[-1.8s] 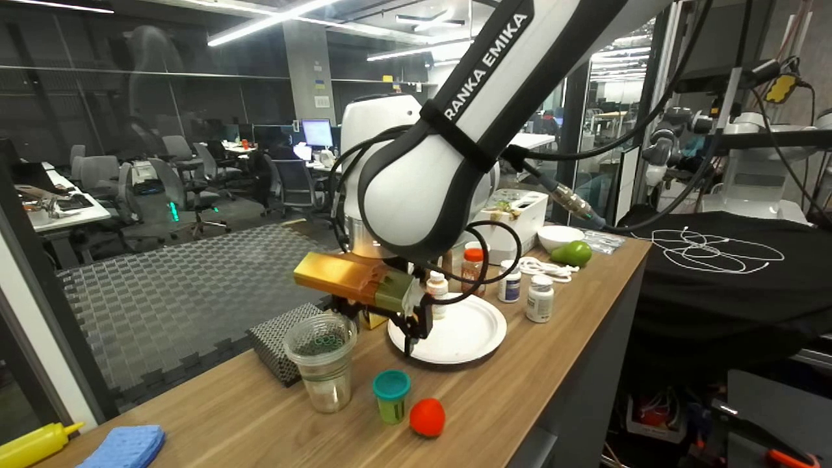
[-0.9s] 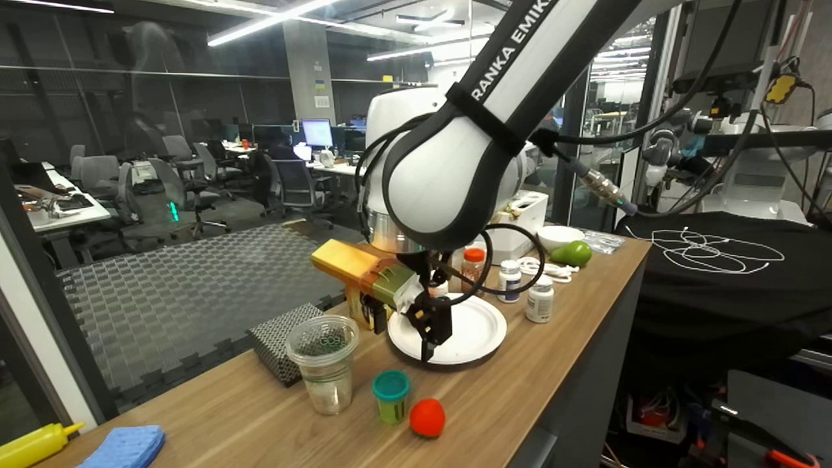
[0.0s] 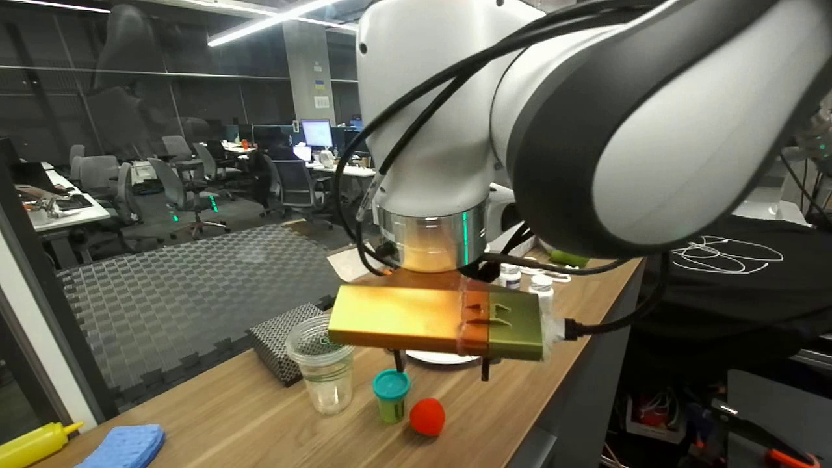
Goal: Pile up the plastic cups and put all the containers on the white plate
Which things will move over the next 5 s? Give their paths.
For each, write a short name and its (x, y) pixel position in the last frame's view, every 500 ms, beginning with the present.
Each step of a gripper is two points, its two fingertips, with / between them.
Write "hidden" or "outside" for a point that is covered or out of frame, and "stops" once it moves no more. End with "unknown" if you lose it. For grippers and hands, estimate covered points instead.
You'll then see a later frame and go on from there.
gripper: (482, 373)/(406, 365) (451, 348)/(390, 365) (419, 326)/(370, 351) (400, 343)/(357, 380) (400, 379)/(366, 429) (402, 361)/(362, 404) (411, 359)/(374, 403) (408, 345)/(380, 385) (406, 355)/(383, 395) (408, 359)/(388, 402) (397, 373)/(379, 412)

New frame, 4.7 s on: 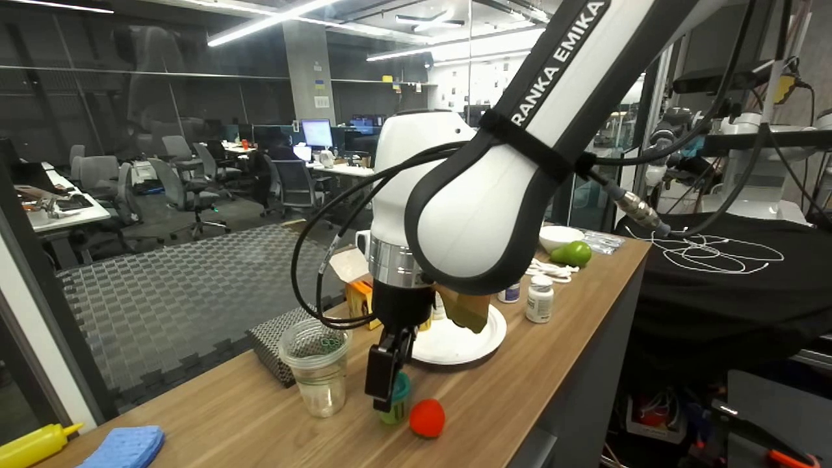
green tub with teal lid: (391, 396) (393, 393) (404, 368) (416, 342) (421, 330) (420, 330) (420, 330) (420, 330) hidden hidden hidden
gripper: (405, 363)/(384, 407) (394, 379)/(381, 406) (398, 342)/(386, 364) (412, 312)/(401, 332) (424, 319)/(413, 337) (422, 312)/(408, 333) (416, 295)/(394, 326) (415, 321)/(385, 359) (441, 348)/(406, 391) (455, 371)/(423, 415) (451, 389)/(419, 435)

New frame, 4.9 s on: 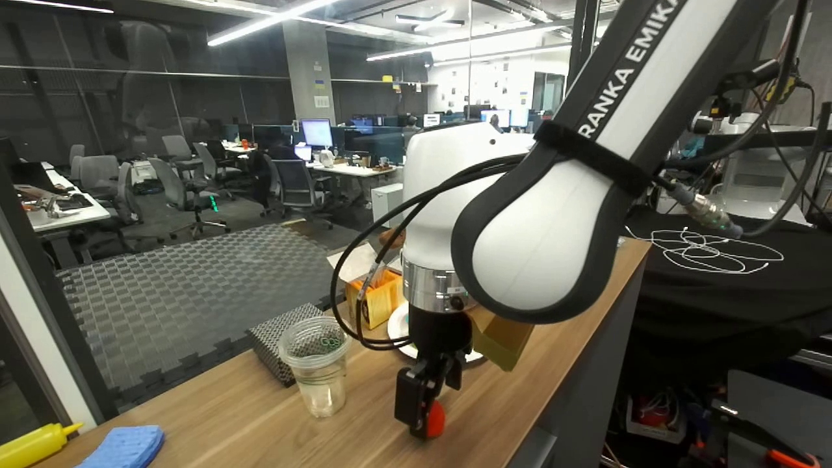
red toy fruit: (426, 417) (428, 397) (429, 376) (435, 349) (446, 332) (446, 347) stops
gripper: (453, 388)/(422, 433) (443, 403)/(419, 437) (441, 405)/(423, 428) (448, 335)/(430, 350) (456, 326)/(437, 340) (457, 343)/(438, 358) (462, 337)/(432, 361) (463, 316)/(426, 343) (474, 278)/(439, 299) (480, 248)/(448, 264) (478, 248)/(449, 265)

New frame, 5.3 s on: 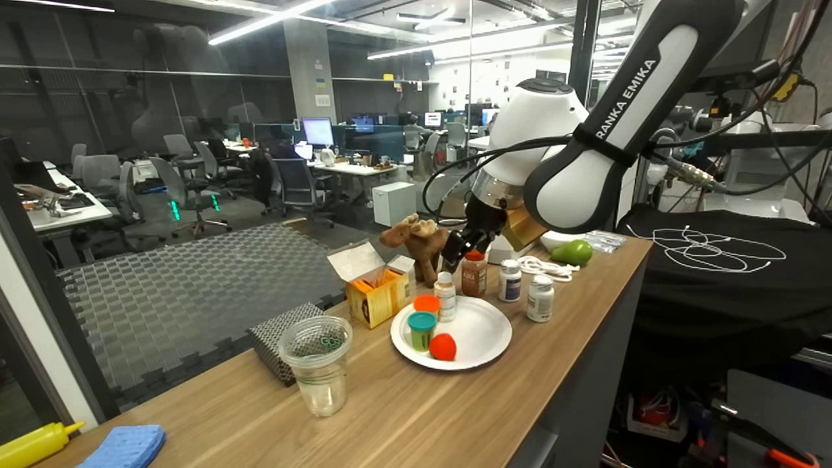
spice jar with red lid: (474, 273) (474, 273) (474, 273) (474, 273) (474, 273) (475, 269) (470, 262) (460, 258) (462, 262) (472, 276) (470, 291)
gripper: (479, 252)/(451, 270) (482, 256)/(455, 273) (486, 215)/(465, 231) (487, 221)/(470, 236) (487, 250)/(470, 266) (481, 256)/(468, 266) (485, 243)/(474, 253) (461, 240)/(450, 248) (468, 243)/(459, 252) (478, 253)/(469, 262) (475, 271)/(466, 283)

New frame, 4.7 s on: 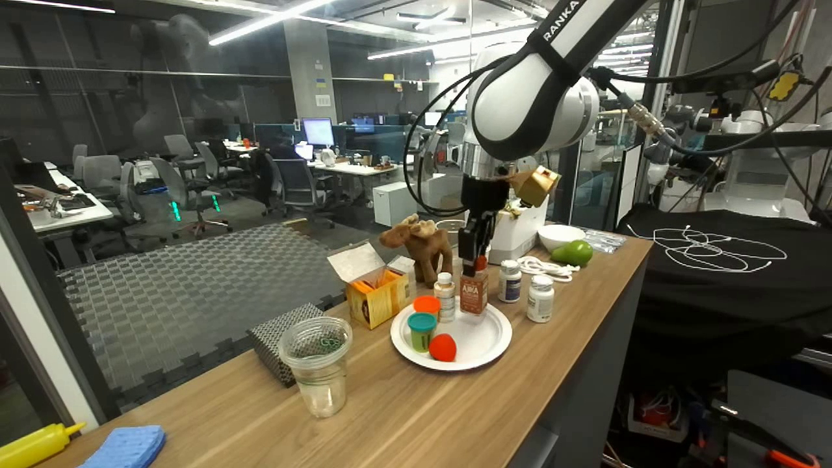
spice jar with red lid: (474, 285) (466, 297) (461, 302) (456, 307) (451, 312) stops
white bottle with purple label: (510, 282) (510, 282) (510, 282) (510, 282) (510, 282) (510, 282) (510, 282) (509, 281) (506, 270) (491, 257) (475, 273)
gripper: (478, 264)/(470, 275) (470, 275)/(462, 287) (461, 280)/(453, 293) (456, 290)/(448, 303) (463, 263)/(447, 285) (515, 227)/(495, 244) (533, 251)/(512, 268) (524, 260)/(504, 274) (517, 262)/(505, 270) (500, 239)/(489, 247) (479, 255)/(469, 263)

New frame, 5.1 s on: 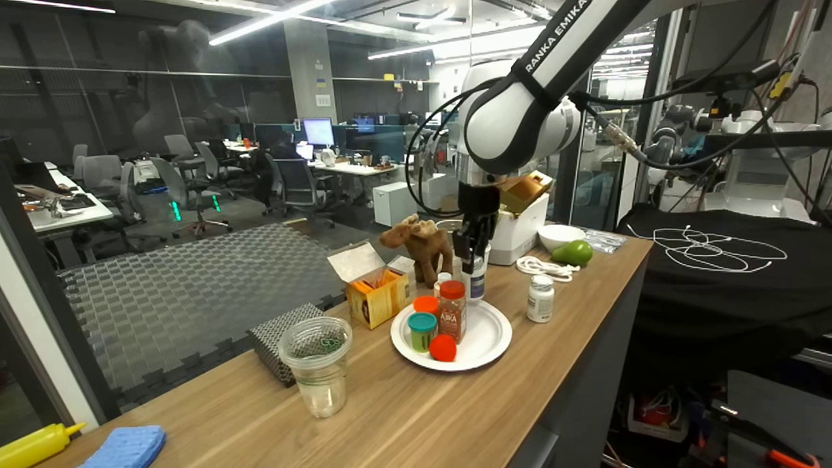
white bottle with purple label: (473, 281) (473, 299) stops
white pill bottle with pale label: (539, 299) (539, 299) (539, 299) (539, 299) (539, 299) (539, 299) (539, 299) (539, 299) (539, 299) (536, 294) (514, 276)
gripper: (479, 262)/(469, 271) (477, 280)/(468, 289) (481, 283)/(468, 296) (502, 249)/(482, 266) (541, 243)/(519, 259) (555, 254)/(533, 271) (557, 266)/(534, 282) (556, 282)/(538, 294) (554, 287)/(542, 294) (552, 284)/(541, 292) (532, 263)/(521, 271)

